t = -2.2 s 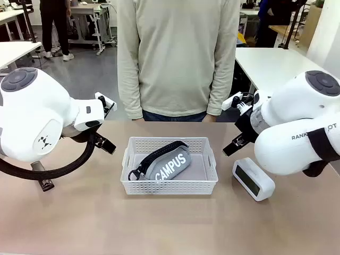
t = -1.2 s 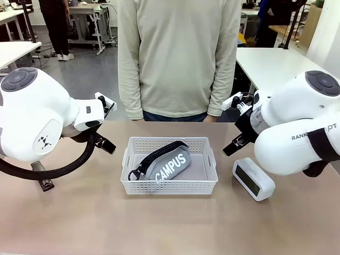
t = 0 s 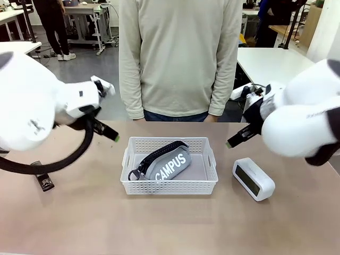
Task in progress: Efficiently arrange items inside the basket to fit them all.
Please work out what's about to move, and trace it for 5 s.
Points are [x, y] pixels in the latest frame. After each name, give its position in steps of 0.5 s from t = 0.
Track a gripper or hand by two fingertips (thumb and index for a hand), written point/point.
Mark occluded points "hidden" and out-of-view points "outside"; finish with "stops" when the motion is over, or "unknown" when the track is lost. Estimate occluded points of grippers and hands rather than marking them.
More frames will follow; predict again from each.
gray CAMPUS pencil case: [165, 162] [165, 162] [165, 162] [172, 160] [192, 159] [195, 162] stops
hand on the left: [148, 133]/[144, 140] [149, 130]/[145, 138] [158, 119]/[155, 129] [166, 155]/[149, 168] [192, 138]/[186, 156] [180, 129]/[174, 141] [150, 132]/[146, 141] [131, 133]/[128, 141] [128, 134]/[124, 141] [130, 134]/[127, 141] [137, 133]/[134, 140]
hand on the right: [202, 130]/[205, 138] [200, 126]/[204, 134] [185, 104]/[187, 110] [177, 135]/[184, 145] [187, 121]/[197, 131] [190, 118]/[197, 127] [183, 123]/[188, 131] [184, 125]/[187, 134] [185, 126]/[188, 134] [187, 127]/[190, 135] [194, 128]/[197, 136]
robot's left gripper: [116, 139]/[98, 129] [63, 101]/[52, 103] outside outside stops
robot's right gripper: [246, 135]/[228, 145] [292, 111]/[282, 111] outside outside outside outside outside [287, 142]/[271, 140] [290, 152]/[267, 153] [288, 165]/[255, 166] [283, 165]/[252, 167]

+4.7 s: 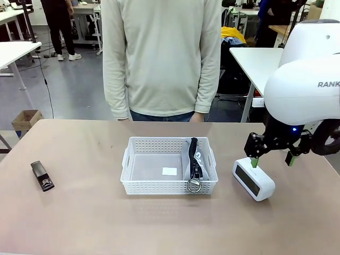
white digital clock: [253, 179] [253, 179] [253, 179] [253, 179] [253, 179] [253, 179] [254, 179] [254, 179] [265, 178] [292, 173] [238, 155]
hand on the left: [131, 133]/[127, 141] [141, 133]/[138, 140] [151, 132]/[148, 139] [151, 132]/[148, 139] [150, 132]/[147, 139] stops
hand on the right: [188, 127]/[192, 135] [198, 128]/[201, 136] [207, 129]/[210, 137] [207, 129]/[210, 137] [206, 129]/[209, 137] stops
robot's right gripper: [288, 165]/[255, 166] [278, 168]/[248, 169] [270, 175]/[243, 173] [266, 173]/[241, 179] [263, 170]/[241, 178] [262, 176]/[240, 184] [257, 180]/[240, 186] [256, 179]/[242, 185] [265, 178]/[249, 182] [296, 174]/[273, 173] [279, 161]/[257, 165]

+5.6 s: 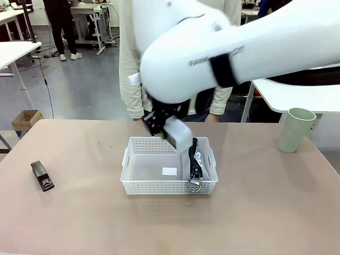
white digital clock: [173, 133] [150, 146] [153, 158] [157, 165] [158, 166] [158, 166] [158, 166] [161, 166] [174, 165] [179, 164] [178, 164]
hand on the left: [148, 133]/[144, 140] outside outside outside outside [154, 124]/[149, 133] [150, 123]/[146, 135] [152, 140]/[142, 157] [165, 147]/[161, 159] [162, 124]/[161, 130] [147, 116]/[145, 120]
hand on the right: [203, 129]/[207, 137] [203, 129]/[207, 137] [203, 129]/[207, 137] outside outside [201, 124]/[204, 132] [182, 114]/[181, 125] [152, 132]/[156, 151] [165, 143]/[167, 159] [174, 121]/[174, 132] [179, 110]/[179, 119]
robot's right gripper: [178, 130]/[161, 139] [151, 141]/[138, 152] [156, 155]/[144, 166] [160, 164]/[147, 174] [163, 162]/[149, 174] [174, 143]/[155, 157] [231, 131]/[208, 134] [299, 154]/[293, 137] outside [338, 151]/[338, 127] outside

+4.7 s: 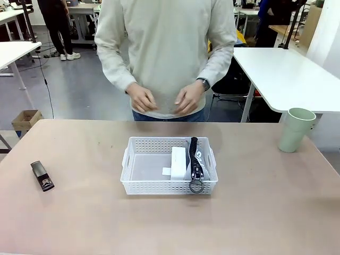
hand on the left: [157, 107]/[156, 109] [140, 122]/[138, 127] [128, 134]/[124, 141] [131, 133]/[127, 140] [133, 132]/[130, 140] [142, 132]/[138, 139] [152, 132]/[148, 139] stops
hand on the right: [176, 103]/[175, 112] [180, 115]/[181, 123] [183, 124]/[187, 133] [185, 126]/[188, 134] [186, 128]/[189, 136] [194, 129]/[198, 137] [205, 128]/[208, 136] [203, 127]/[206, 135] stops
robot's left gripper: outside outside outside outside [22, 140]/[2, 134] [27, 143]/[7, 137] [31, 154]/[3, 152] [42, 168]/[14, 168] [49, 171]/[22, 172] [50, 172]/[19, 179] [52, 162]/[25, 180]

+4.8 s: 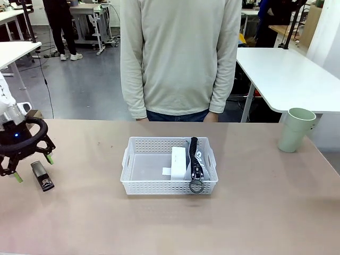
black stapler: [42, 176] [42, 176] [42, 176] [42, 176] [42, 176] [43, 175] [44, 175] [38, 169] [19, 141] [17, 138] [47, 134]
robot's left gripper: [49, 165]/[19, 181] [53, 163]/[25, 180] [56, 169]/[28, 185] [56, 171]/[28, 187] [56, 172]/[30, 186] [51, 176]/[34, 185] [49, 176]/[37, 182] [47, 174]/[35, 180] [28, 140]/[13, 146] [30, 140]/[15, 146] [56, 122]/[42, 125]

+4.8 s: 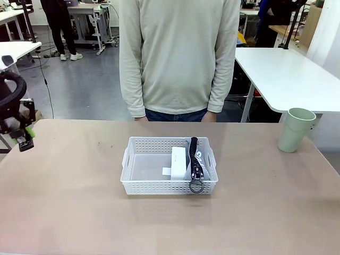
black stapler: [20, 134] [89, 133] [142, 155] [151, 163] [150, 163] [151, 166] [153, 170] stops
hand on the left: [149, 132]/[146, 139] [149, 132]/[146, 139] outside outside outside outside outside outside outside outside [158, 104]/[157, 108]
hand on the right: [200, 127]/[203, 135] [200, 127]/[203, 135] [200, 127]/[203, 135] [200, 127]/[203, 135] [200, 128]/[203, 136] [200, 128]/[203, 136] [200, 128]/[203, 136] [199, 128]/[202, 136] [199, 128]/[202, 136] [194, 125]/[198, 133] [171, 101]/[173, 107]
robot's left gripper: [34, 135]/[19, 140] [105, 121]/[93, 120] [145, 158]/[141, 150] [155, 167]/[150, 159] [155, 168]/[150, 160] [154, 171]/[149, 164] [155, 178]/[151, 170] [156, 177]/[150, 165] [158, 177]/[149, 161] [154, 151]/[143, 135] [83, 99]/[69, 99]

